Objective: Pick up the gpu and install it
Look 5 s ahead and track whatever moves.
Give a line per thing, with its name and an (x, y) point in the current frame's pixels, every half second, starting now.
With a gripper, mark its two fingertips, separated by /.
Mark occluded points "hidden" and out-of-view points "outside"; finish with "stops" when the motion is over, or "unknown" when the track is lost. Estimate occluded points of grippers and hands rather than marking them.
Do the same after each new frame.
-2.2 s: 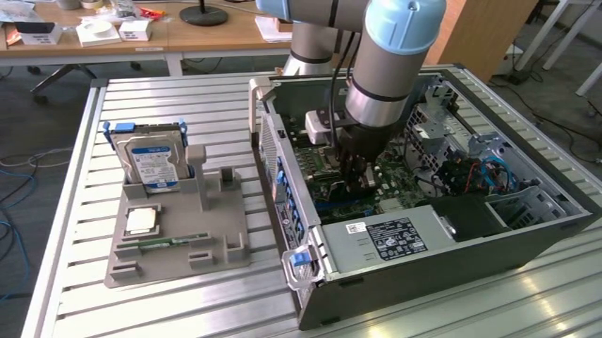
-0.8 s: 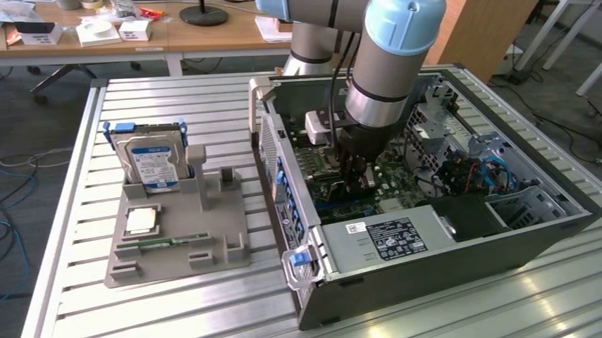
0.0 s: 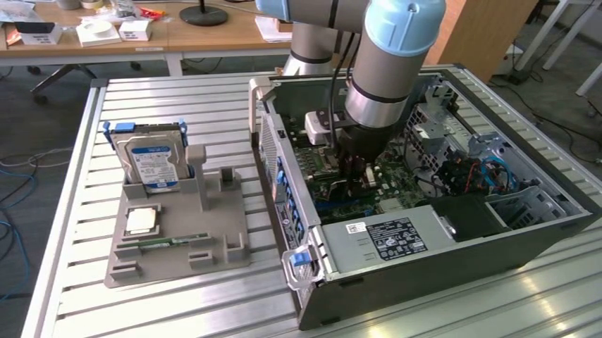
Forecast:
gripper: (343, 181)/(349, 197) (343, 180)/(349, 196) (344, 177)/(350, 193) (345, 172)/(352, 188) (347, 167)/(354, 183) (348, 163)/(355, 179) (348, 162)/(355, 179) (348, 162)/(355, 179) (348, 162)/(355, 179) (349, 165)/(354, 176) (351, 169)/(352, 172)

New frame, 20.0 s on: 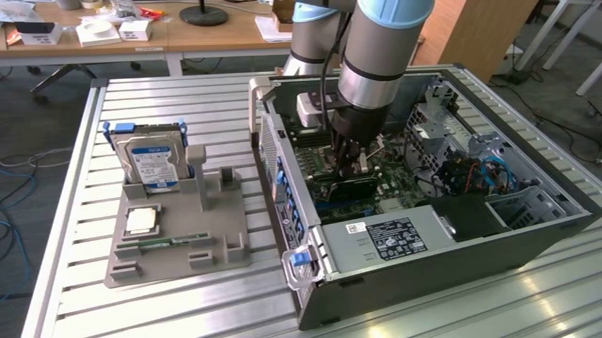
gripper: (340, 178)/(340, 178) (339, 178)/(339, 178) (339, 179)/(339, 179) (339, 179)/(339, 179) (339, 179)/(339, 179) (339, 179)/(339, 179) (340, 174)/(340, 174) (342, 168)/(342, 168) (343, 164)/(343, 164) (343, 164)/(343, 164) (348, 163)/(348, 163)

